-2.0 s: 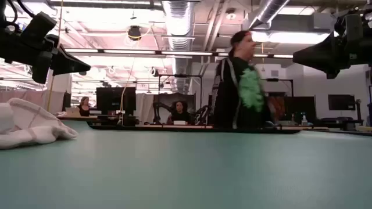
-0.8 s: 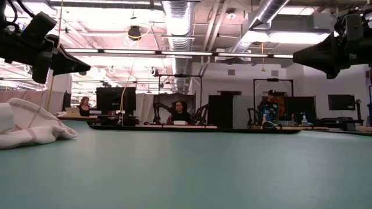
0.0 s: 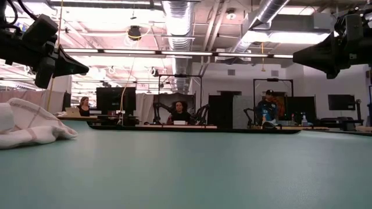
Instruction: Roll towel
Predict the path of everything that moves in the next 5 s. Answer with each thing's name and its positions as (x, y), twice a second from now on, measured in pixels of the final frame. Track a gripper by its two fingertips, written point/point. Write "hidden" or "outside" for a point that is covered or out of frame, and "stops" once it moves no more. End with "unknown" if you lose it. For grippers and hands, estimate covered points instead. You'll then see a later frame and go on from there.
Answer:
robot's left gripper: (89, 65)/(89, 65) (89, 65)/(89, 65) (76, 46)/(76, 46) (72, 42)/(72, 42) (83, 49)/(83, 49) (87, 42)/(86, 41) (85, 39)/(78, 29) (41, 104)/(33, 102) (20, 78)/(4, 73) (17, 93)/outside (17, 116)/(1, 120)

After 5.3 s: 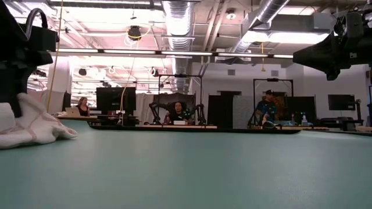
white checkered towel: (30, 124) (89, 107) (148, 90) (157, 86) (149, 88) (128, 105) (128, 107) (128, 109) (127, 108) (126, 103) (157, 91)
robot's left gripper: (22, 115)/(20, 116) (110, 29)/(110, 29) outside outside outside outside outside outside outside outside outside
robot's right gripper: (295, 57)/(295, 61) (295, 57)/(295, 61) (296, 37)/(293, 43) (279, 42)/(278, 46) (250, 35)/(249, 39) (189, 89)/(186, 91) (207, 126)/(195, 133) (207, 149)/(194, 152) (216, 178)/(211, 175) (196, 92)/(196, 91) (226, 7)/(226, 7)

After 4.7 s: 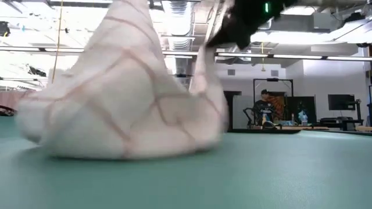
white checkered towel: (125, 102) (179, 84) (186, 55) (186, 65) (186, 72) (185, 74) (184, 66) (182, 74) (180, 80) (179, 86) (176, 82)
robot's left gripper: outside (143, 11)/(143, 11) outside outside outside outside outside outside outside (91, 18)/(91, 18) outside
robot's right gripper: (206, 41)/(206, 40) (233, 1)/(233, 1) outside outside outside outside outside (255, 10)/(255, 10) outside outside outside

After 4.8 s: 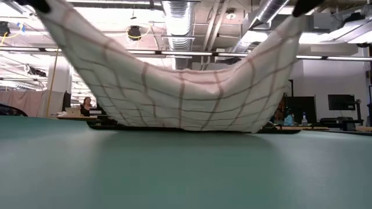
white checkered towel: (177, 87) (175, 75) (169, 71) (164, 88) (166, 100) (170, 102) (175, 106) (177, 110) (177, 112) (176, 115) (176, 116)
robot's left gripper: (46, 8)/(46, 8) outside outside outside (88, 38)/(88, 38) (96, 48)/(96, 48) (105, 71)/(105, 71) (108, 73)/(108, 73) (107, 77)/(107, 77) (108, 82)/(108, 82) (110, 85)/(110, 85)
robot's right gripper: (301, 12)/(301, 12) outside outside (262, 6)/(262, 6) (259, 48)/(259, 48) (261, 66)/(261, 65) (265, 70)/(265, 70) (262, 73)/(262, 72) (255, 74)/(256, 74) (257, 83)/(257, 83) (260, 90)/(260, 89)

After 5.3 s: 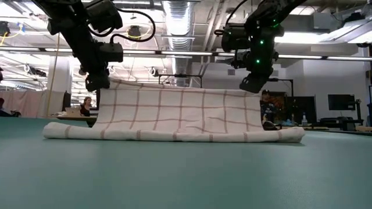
white checkered towel: (177, 116) (176, 117) (175, 123) (173, 126) (171, 128) (172, 132) (173, 134) (173, 134) (173, 134) (176, 134) (183, 135)
robot's left gripper: (110, 84)/(110, 84) (110, 88)/(110, 88) (108, 98)/(108, 98) (113, 98)/(113, 98) (113, 101)/(113, 101) (114, 100)/(116, 102) (124, 102)/(126, 103) (138, 92)/(137, 90) (133, 96)/(132, 96) (125, 107)/(123, 108) (139, 79)/(138, 79)
robot's right gripper: (259, 88)/(259, 88) (255, 91)/(255, 91) (251, 103)/(251, 103) (251, 120)/(251, 120) (243, 123)/(244, 122) (244, 124)/(247, 121) (241, 118)/(247, 111) (238, 109)/(239, 111) (259, 125)/(257, 120) (292, 157)/(286, 151) (282, 92)/(277, 92)

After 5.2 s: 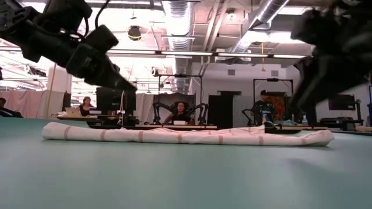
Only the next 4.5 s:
white checkered towel: (186, 136) (186, 136) (183, 136) (179, 136) (177, 129) (175, 123) (164, 117) (156, 118) (138, 116) (126, 117)
robot's left gripper: (136, 88)/(135, 88) (135, 111)/(134, 112) (144, 101)/(143, 100) (158, 100)/(158, 100) (163, 129)/(163, 129) (159, 132)/(159, 132) (155, 139)/(155, 139) (155, 138)/(155, 138) (149, 126)/(149, 126) (93, 122)/(93, 122)
robot's right gripper: (303, 111)/(292, 109) (326, 168)/(313, 153) (320, 162)/(320, 161) (288, 134)/(288, 134) (258, 99)/(258, 99) (217, 78)/(217, 78) (177, 45)/(177, 45) (151, 52)/(151, 52) (120, 55)/(120, 55) (118, 53)/(118, 53)

